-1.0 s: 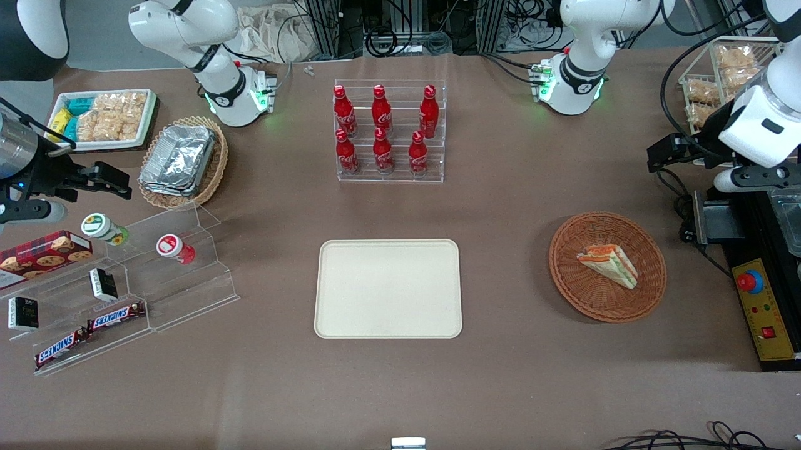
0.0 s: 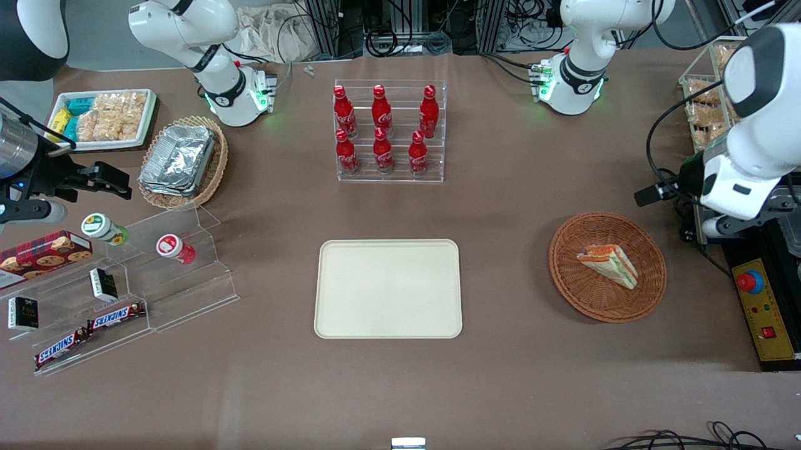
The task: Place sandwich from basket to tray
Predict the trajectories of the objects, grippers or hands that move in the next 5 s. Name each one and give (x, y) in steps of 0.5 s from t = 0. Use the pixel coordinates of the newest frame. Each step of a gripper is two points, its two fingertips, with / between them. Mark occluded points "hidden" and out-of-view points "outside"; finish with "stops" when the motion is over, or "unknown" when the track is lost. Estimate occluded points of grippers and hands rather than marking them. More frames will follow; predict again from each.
wrapped triangular sandwich: (609, 264) (609, 264) (609, 264) (609, 264) (595, 259) (580, 254) (534, 253) (470, 267) (445, 276) stops
gripper: (641, 207)/(681, 192) (620, 239)/(648, 217) (606, 268)/(625, 242) (608, 273)/(622, 251) (616, 271)/(620, 264) (609, 259)/(614, 253) (531, 246)/(538, 245) (458, 253)/(464, 254) (439, 271)/(446, 272) (428, 277)/(457, 279) (483, 277)/(521, 275)

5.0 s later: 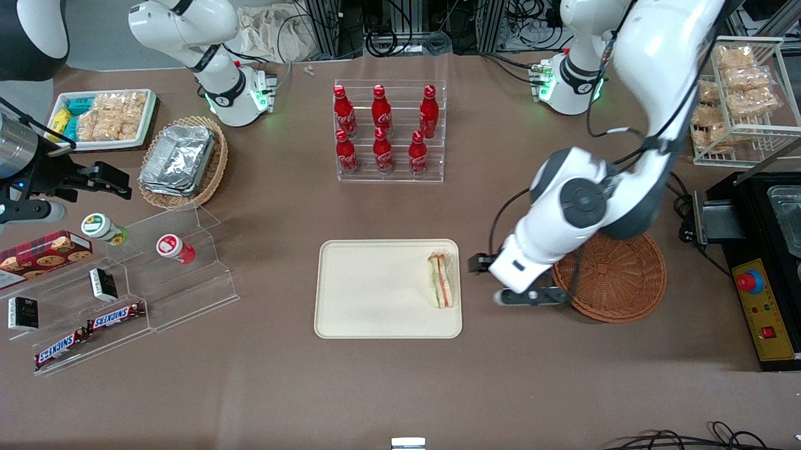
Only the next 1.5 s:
gripper: (476, 278)/(514, 277) (543, 242)/(587, 238) (636, 194)/(684, 189) unknown

